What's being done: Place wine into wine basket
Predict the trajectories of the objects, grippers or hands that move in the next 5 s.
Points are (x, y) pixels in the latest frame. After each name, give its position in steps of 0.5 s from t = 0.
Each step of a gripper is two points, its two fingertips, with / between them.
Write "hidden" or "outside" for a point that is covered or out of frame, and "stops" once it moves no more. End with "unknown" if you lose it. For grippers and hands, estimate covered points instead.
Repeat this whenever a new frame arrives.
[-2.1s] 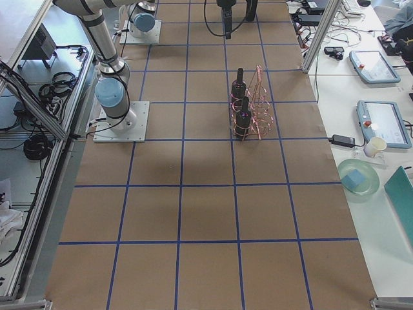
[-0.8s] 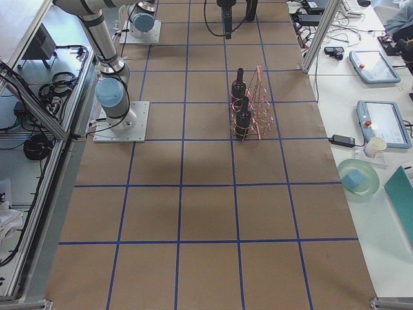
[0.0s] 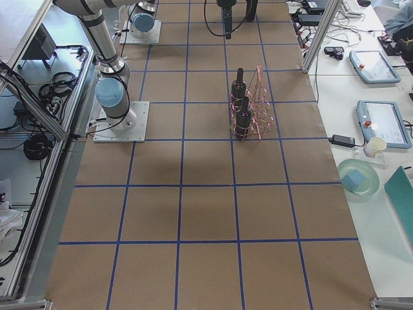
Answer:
dark wine bottle: (252, 6) (252, 6) (251, 10) (251, 16) (243, 27) (235, 38) (229, 43) (224, 48) (222, 50) stops
robot's left gripper: outside outside outside outside (247, 8)/(248, 11) (233, 24)/(234, 27) (229, 29)/(230, 32) (226, 32)/(227, 35) (225, 33)/(226, 36) (224, 28)/(225, 36) (224, 14)/(227, 22)

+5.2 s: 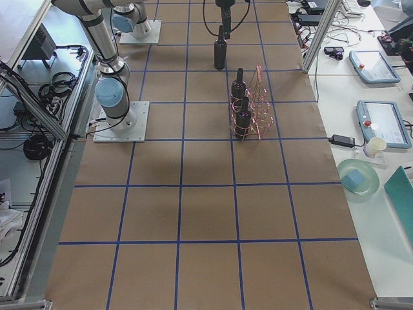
robot's left gripper: (226, 1)/(228, 9) outside outside outside outside outside stops
robot's right gripper: (227, 27)/(227, 40) (226, 27)/(227, 40) (227, 26)/(228, 38) (231, 18)/(232, 30) (228, 17)/(227, 28) (229, 24)/(227, 34) (226, 27)/(224, 36) (221, 30)/(220, 38) (220, 30)/(219, 38) (220, 33)/(220, 37) (222, 32)/(222, 35)

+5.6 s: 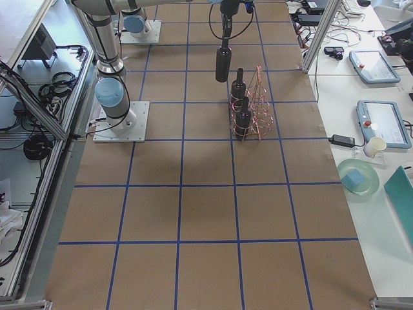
dark wine bottle: (223, 61) (224, 76) (230, 84) (239, 88) (243, 93) (243, 98) (244, 104) stops
robot's right gripper: (224, 39)/(224, 43) (224, 54)/(225, 58) (233, 61)/(233, 66) (242, 66)/(243, 71) (243, 69)/(244, 74) (245, 71)/(245, 76) (246, 76)/(247, 81) (245, 82)/(246, 87) (245, 88)/(245, 93) (244, 78)/(246, 88) (227, 43)/(229, 56)

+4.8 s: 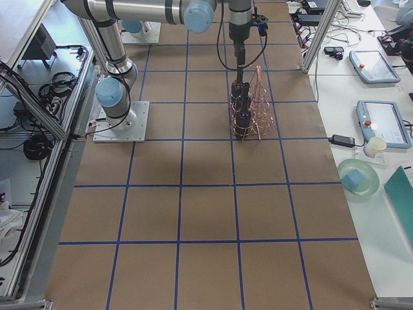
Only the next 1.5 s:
robot's right gripper: (238, 58)/(240, 72) (218, 33)/(220, 46) (216, 30)/(218, 42) (219, 29)/(220, 42)

